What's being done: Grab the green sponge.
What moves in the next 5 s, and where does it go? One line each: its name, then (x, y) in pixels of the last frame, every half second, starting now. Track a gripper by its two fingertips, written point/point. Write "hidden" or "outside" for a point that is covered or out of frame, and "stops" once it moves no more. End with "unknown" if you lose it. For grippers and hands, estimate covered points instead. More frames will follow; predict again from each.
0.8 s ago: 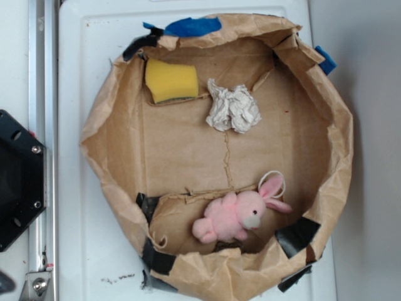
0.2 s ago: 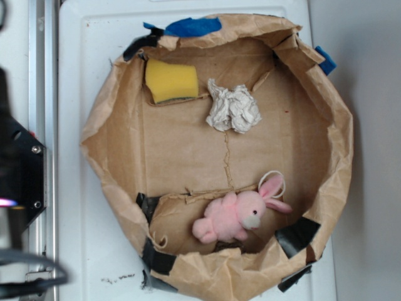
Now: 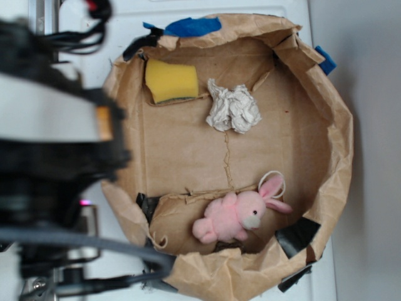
robot's right gripper: (81, 127)/(85, 228) (193, 106)/(197, 189) (184, 83)/(189, 154) (184, 83)/(190, 154) (211, 91)/(214, 159) (210, 102)/(210, 166) (199, 97)/(197, 154) (168, 102)/(167, 162) (146, 105)/(148, 166) (156, 101)/(161, 158) (172, 84)/(179, 139)

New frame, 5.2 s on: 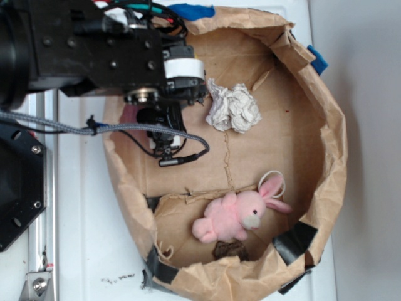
robot's right gripper: (168, 78)/(174, 134) (155, 73)/(159, 131) (148, 71)/(158, 128) (151, 67)/(167, 122) (156, 62)/(174, 116) (153, 60)/(171, 114) (153, 49)/(175, 102) (159, 42)/(182, 94) (166, 46)/(186, 97) (181, 62)/(190, 101) (181, 74)/(185, 99)

